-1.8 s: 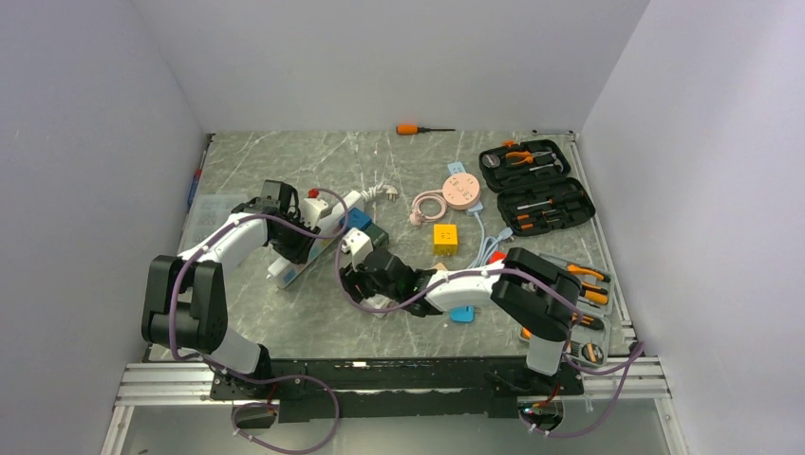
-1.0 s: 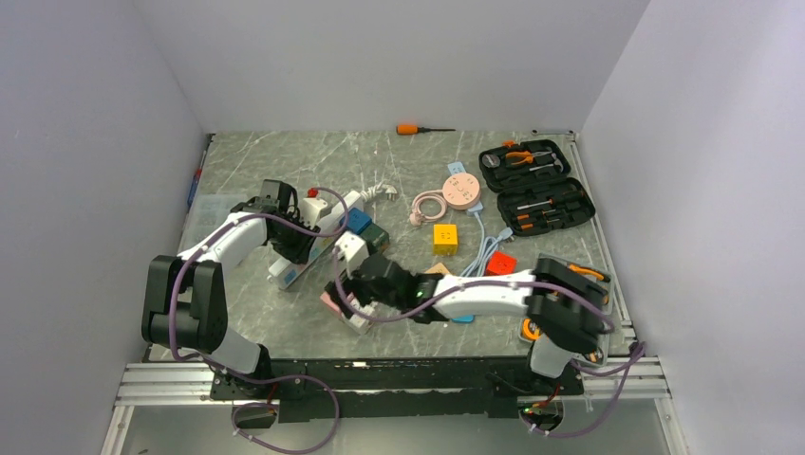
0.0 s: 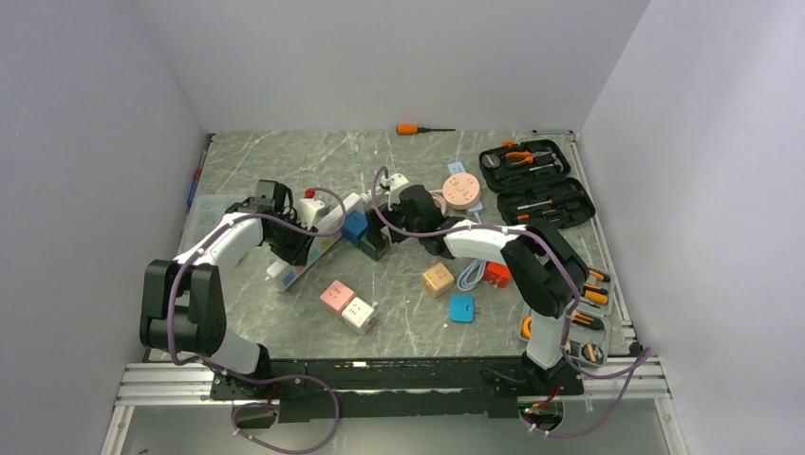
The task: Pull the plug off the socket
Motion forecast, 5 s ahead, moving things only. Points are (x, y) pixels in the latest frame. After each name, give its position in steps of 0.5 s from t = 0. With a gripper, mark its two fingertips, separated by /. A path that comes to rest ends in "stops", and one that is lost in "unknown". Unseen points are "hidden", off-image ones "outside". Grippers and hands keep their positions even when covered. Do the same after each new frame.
white power strip: (316, 239) (316, 239) (312, 237) (307, 235) (303, 233) (307, 229) (327, 215) (343, 202) stops
blue cube socket: (356, 226) (355, 229) hidden hidden hidden (376, 271) stops
dark green cube socket: (374, 243) (375, 244) (380, 257) (387, 274) (393, 288) (395, 292) (396, 291) (396, 290) hidden hidden (396, 290)
robot's left gripper: (298, 257)/(306, 263) (298, 257)/(306, 263) (297, 258)/(305, 264) (301, 262)/(308, 268) (281, 248)/(290, 254) (289, 242)/(297, 248) (320, 216)/(326, 222) (320, 196)/(339, 217) (290, 212)/(312, 239) (278, 258)/(301, 288) (260, 256)/(289, 284)
robot's right gripper: (367, 237)/(394, 221) (341, 236)/(365, 218) (347, 240)/(362, 227) (357, 250)/(374, 237) (367, 274)/(385, 262) (367, 284)/(394, 267) (388, 241)/(421, 228) (414, 242)/(448, 235) (412, 249)/(447, 240) (385, 286)/(415, 262) (361, 311)/(384, 281)

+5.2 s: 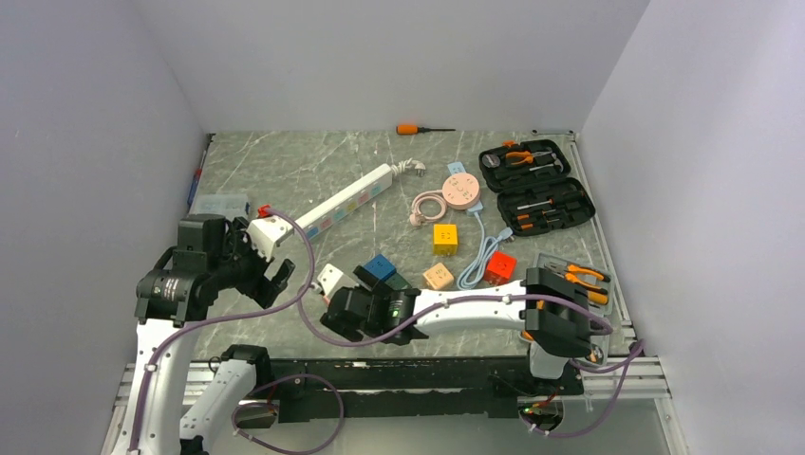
white cube socket: hidden hidden (355, 317) hidden hidden hidden (312, 307) stops
robot's left gripper: (257, 256)/(287, 284) (255, 258)/(285, 286) (254, 258)/(284, 286) (249, 258)/(280, 284) (234, 251)/(269, 276) (236, 246)/(272, 269) (249, 235)/(282, 255) (245, 236)/(277, 251) (238, 237)/(270, 252) stops
robot's right gripper: (350, 322)/(371, 290) (353, 310)/(371, 287) (374, 309)/(377, 304) (352, 323)/(355, 319) (312, 339)/(328, 312) (328, 308)/(339, 270) (348, 298)/(350, 260) (337, 298)/(333, 262) (336, 302)/(327, 269) (347, 318)/(340, 287) (337, 314)/(337, 278)

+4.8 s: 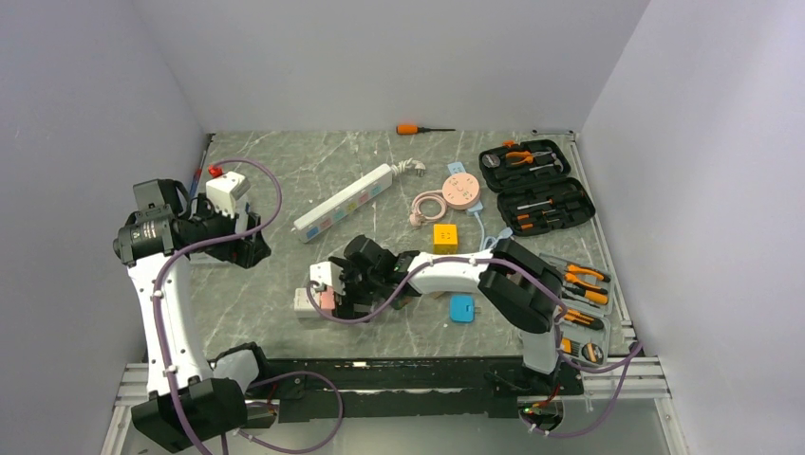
pink cube socket: (330, 303) (330, 302) (328, 299) hidden (341, 265) (340, 267) (340, 271) (330, 278) (329, 283) (333, 284) (341, 287)
white cube socket: (307, 303) (307, 303) (304, 300) (316, 283) (318, 260) (316, 258) (316, 262) (306, 270) (307, 275) (310, 276) (319, 279)
robot's left gripper: (238, 236)/(270, 250) (237, 237)/(270, 252) (235, 240)/(268, 255) (235, 238)/(268, 258) (251, 244)/(280, 280) (279, 247)/(293, 289) (296, 257)/(303, 295) (306, 257)/(308, 292) (312, 260)/(308, 284) (318, 264)/(311, 282) (325, 265)/(318, 284)
robot's right gripper: (343, 319)/(341, 284) (330, 313)/(331, 279) (324, 312)/(326, 289) (334, 294)/(342, 272) (333, 272)/(342, 253) (335, 277)/(344, 259) (334, 274)/(343, 257) (321, 282)/(329, 266) (320, 289)/(327, 271) (323, 291)/(331, 274) (335, 297)/(343, 279)

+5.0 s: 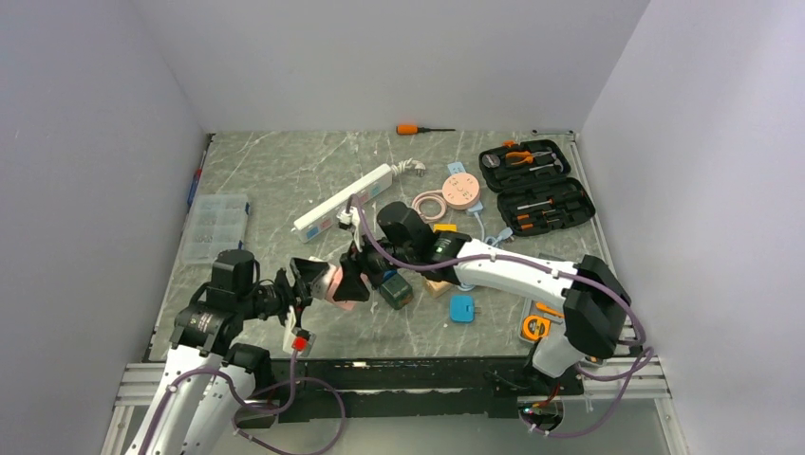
pink cube socket: (342, 288) (358, 291) (374, 294) (384, 281) (395, 258) (405, 235) (406, 229) (406, 226) (406, 226) (406, 226) hidden
white cube socket: (320, 279) (313, 275) (306, 271) (302, 271) (304, 276) (305, 281) stops
robot's left gripper: (326, 265)/(319, 284) (331, 269)/(322, 286) (306, 263)/(295, 281) (300, 268)/(294, 292) (304, 277)/(309, 299) (305, 271)/(317, 298) (301, 244)/(317, 276) (278, 253)/(301, 284) (263, 254)/(291, 283) (261, 255)/(290, 282) (259, 262)/(287, 290)
robot's right gripper: (336, 298)/(343, 279) (344, 302)/(352, 283) (378, 331)/(387, 313) (378, 256)/(395, 244) (391, 238)/(412, 231) (394, 230)/(414, 224) (393, 226)/(426, 218) (412, 240)/(416, 239) (408, 277)/(410, 276) (382, 300)/(385, 298) (341, 306)/(364, 284)

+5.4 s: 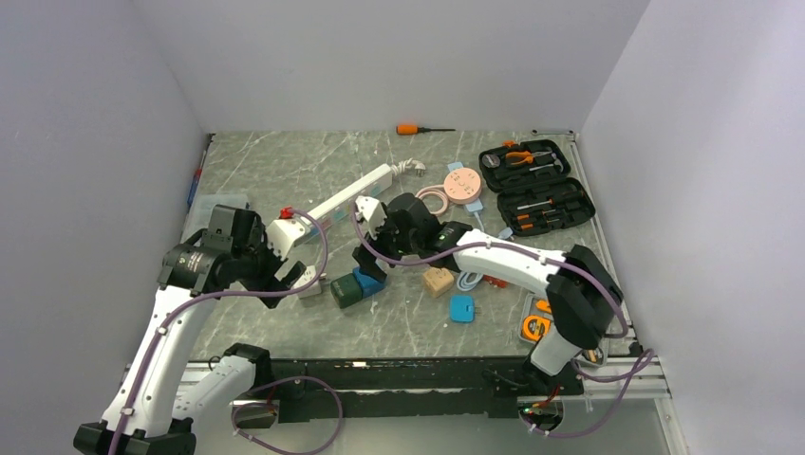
blue cube socket: (369, 280) (370, 281) (366, 288) (362, 293) (361, 290) (363, 294) (347, 288) (339, 286) (332, 284) (326, 281) (323, 278)
dark green cube socket: (346, 290) (346, 290) (345, 289) (341, 287) (340, 285) (342, 287) (324, 281) (317, 278) (310, 276) (304, 272) (301, 268)
robot's left gripper: (260, 264)/(288, 292) (258, 262)/(287, 290) (257, 263)/(285, 292) (257, 263)/(285, 291) (255, 263)/(284, 291) (252, 261)/(277, 297) (277, 268)/(285, 309) (299, 265)/(295, 295) (309, 263)/(303, 288) (312, 261)/(309, 275) (308, 256)/(305, 272)
robot's right gripper: (361, 271)/(376, 239) (357, 295)/(360, 263) (364, 303)/(367, 271) (363, 311)/(369, 277) (362, 303)/(368, 281) (363, 304)/(370, 283) (347, 301)/(355, 279) (342, 301)/(350, 280) (334, 296)/(342, 276) (327, 297)/(336, 277) (319, 296)/(330, 274)

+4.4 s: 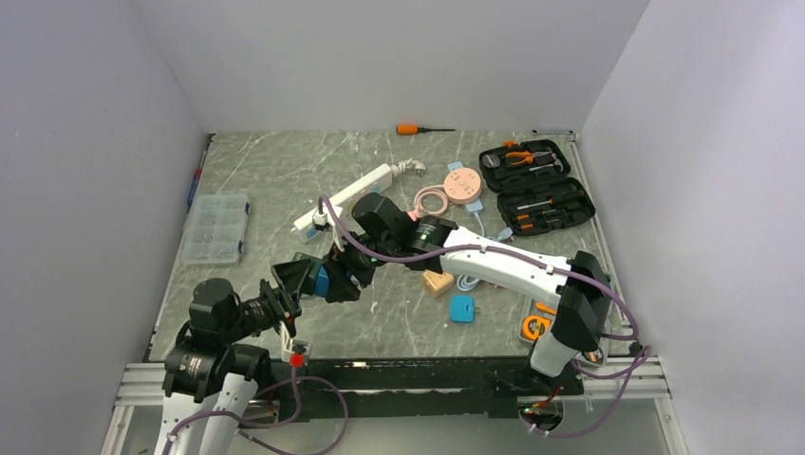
blue cube socket: (327, 282) (322, 278) (329, 284) (326, 282) (325, 280) (337, 284) (368, 300) (390, 287) (405, 273) (410, 259) (413, 252)
dark green cube socket: (304, 273) (301, 268) (303, 270) (303, 271) (302, 270) (315, 274) (298, 257) hidden hidden hidden hidden
robot's left gripper: (312, 261)/(309, 278) (308, 256)/(305, 272) (310, 259)/(307, 275) (310, 261)/(306, 277) (308, 261)/(305, 277) (320, 262)/(315, 278) (308, 244)/(302, 262) (299, 244)/(292, 263) (335, 247)/(332, 272) (344, 263)/(342, 286) (360, 258)/(361, 280)
robot's right gripper: (327, 299)/(336, 278) (321, 295)/(331, 275) (310, 292)/(320, 272) (315, 305)/(326, 280) (315, 301)/(324, 280) (328, 303)/(338, 282) (358, 313)/(370, 293) (382, 301)/(397, 285) (395, 276)/(413, 266) (386, 256)/(416, 246) (404, 220)/(437, 215)

